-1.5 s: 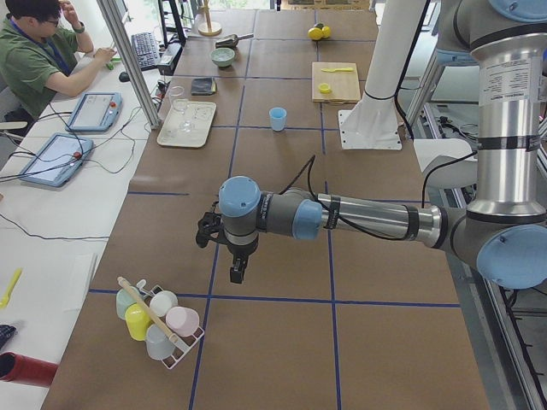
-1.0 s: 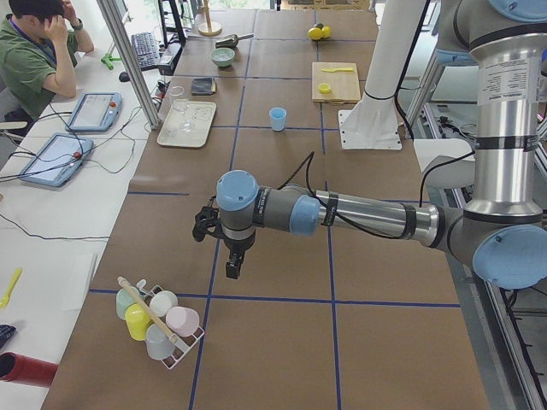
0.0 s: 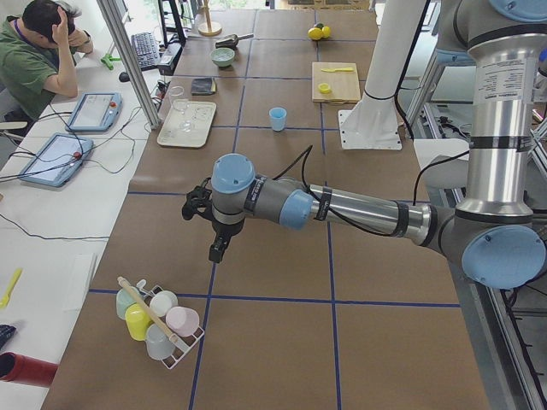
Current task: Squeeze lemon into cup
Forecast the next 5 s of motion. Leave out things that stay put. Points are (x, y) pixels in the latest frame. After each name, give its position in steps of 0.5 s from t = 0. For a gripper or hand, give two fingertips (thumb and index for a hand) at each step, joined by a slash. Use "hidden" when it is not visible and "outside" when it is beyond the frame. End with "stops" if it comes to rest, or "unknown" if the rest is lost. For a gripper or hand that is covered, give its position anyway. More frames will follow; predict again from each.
hand (person's right) on the left: (54, 26)/(59, 9) (53, 25)/(58, 14) (52, 24)/(57, 19) (54, 27)/(59, 26) (57, 34)/(63, 34) (61, 41)/(69, 42) (80, 48)/(88, 51) (97, 54)/(104, 59) stops
hand (person's left, with watch) on the right: (67, 34)/(63, 29) (68, 25)/(64, 20) (69, 16)/(65, 12) (67, 17)/(62, 14) (63, 27)/(58, 25) (61, 37)/(55, 36) (80, 50)/(82, 51) (97, 62)/(105, 65) (97, 66)/(104, 71) (97, 70)/(104, 77) (97, 72)/(104, 79)
robot's right gripper: (268, 9)/(267, 2) (264, 14)/(262, 8) (271, 33)/(269, 27) (285, 55)/(285, 47) (304, 77)/(303, 68) (318, 85)/(316, 76) (323, 88)/(320, 79) (324, 91)/(322, 81) (326, 92)/(324, 83) stops

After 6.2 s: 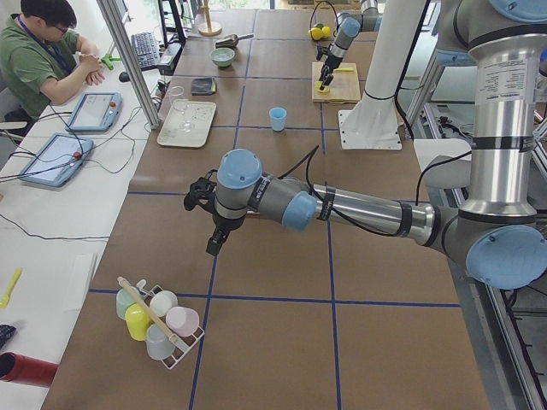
yellow lemon slice: (320, 85) (317, 82) (304, 83) (290, 85) (281, 90) (278, 97) (275, 105) hidden hidden hidden hidden
robot's left gripper: (216, 251)/(231, 225) (215, 251)/(231, 225) (216, 251)/(231, 226) (216, 252)/(231, 227) (216, 253)/(231, 228) (216, 254)/(231, 228) (216, 254)/(231, 228) (216, 254)/(231, 228) (215, 253)/(230, 227) (202, 234)/(221, 211) (187, 216)/(209, 197)
robot's right gripper: (321, 91)/(320, 85) (318, 87)/(317, 81) (313, 89)/(313, 82) (292, 90)/(293, 83) (272, 100)/(273, 93) (271, 107)/(272, 100) (277, 111)/(278, 104) (278, 112)/(279, 103) (277, 111)/(278, 99) (258, 85)/(256, 73) (241, 42)/(236, 33)

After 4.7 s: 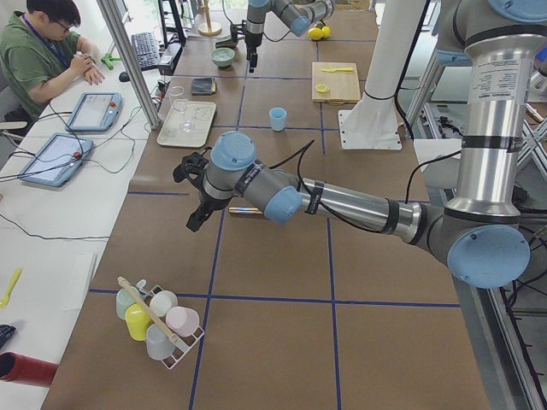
steel muddler with black tip: (256, 211) (256, 211) (256, 211) (256, 211) (256, 211) (256, 211) (256, 211) (256, 210) (250, 199) (244, 188) (243, 152)
robot's left gripper: (193, 225)/(214, 204) (190, 212)/(212, 193) (205, 206)/(221, 186) (221, 205)/(228, 188) (234, 207)/(238, 195) (237, 212)/(240, 201) (237, 215)/(241, 204) (239, 216)/(242, 205) (238, 216)/(240, 209) (230, 191)/(233, 186) (211, 130)/(216, 126)
robot's right gripper: (251, 71)/(248, 60) (239, 28)/(234, 20) (261, 8)/(256, 1) (268, 6)/outside stops

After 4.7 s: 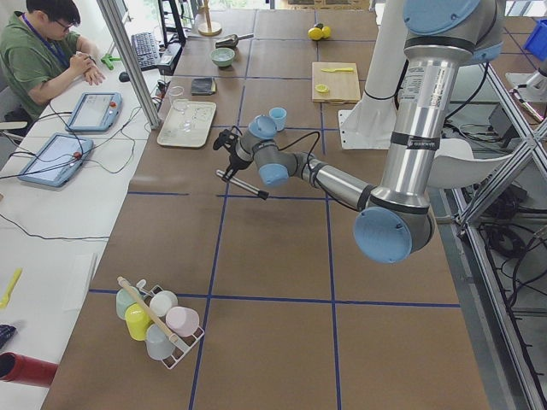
steel muddler with black tip: (242, 184) (244, 135) (249, 102) (259, 96) (269, 91) (275, 90) (274, 95) (274, 98) (274, 96) (270, 90) (263, 106)
robot's left gripper: (220, 170)/(224, 166) (213, 115)/(218, 111) (244, 86)/(250, 83) (266, 84)/(271, 81) (268, 79)/(273, 76) (268, 77)/(273, 74) (266, 82)/(271, 80) (266, 92)/(270, 89) (267, 83)/(272, 80) (262, 76)/(267, 73) (253, 88)/(258, 84)

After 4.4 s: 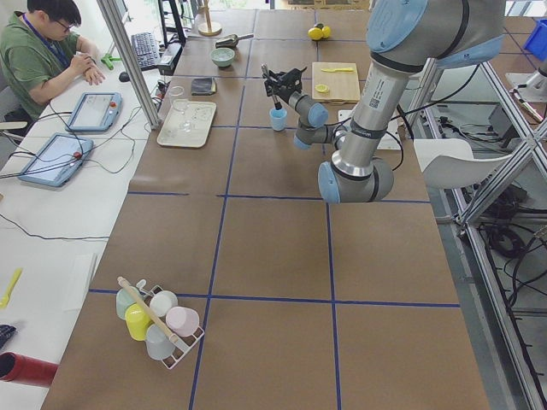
steel muddler with black tip: (272, 87) (265, 102) (257, 118) (251, 139) (244, 167) (243, 190) (249, 200) (251, 204) (253, 207) stops
robot's left gripper: (264, 75)/(269, 72) (255, 85)/(259, 82) (245, 102)/(249, 98) (235, 127)/(239, 123) (220, 158)/(223, 154) (224, 191)/(226, 187) (231, 203)/(232, 199) (232, 208)/(233, 204) (235, 210)/(237, 206) (239, 211)/(240, 207) (239, 213)/(241, 206)

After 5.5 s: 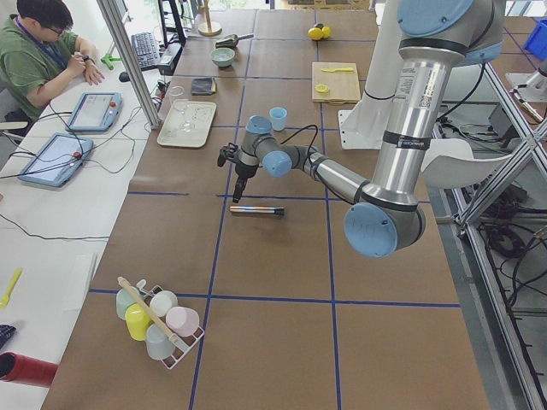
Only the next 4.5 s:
robot's left gripper: (236, 203)/(241, 188) (203, 211)/(218, 194) (195, 261)/(213, 239) (221, 288)/(235, 260) (225, 298)/(239, 267) stops

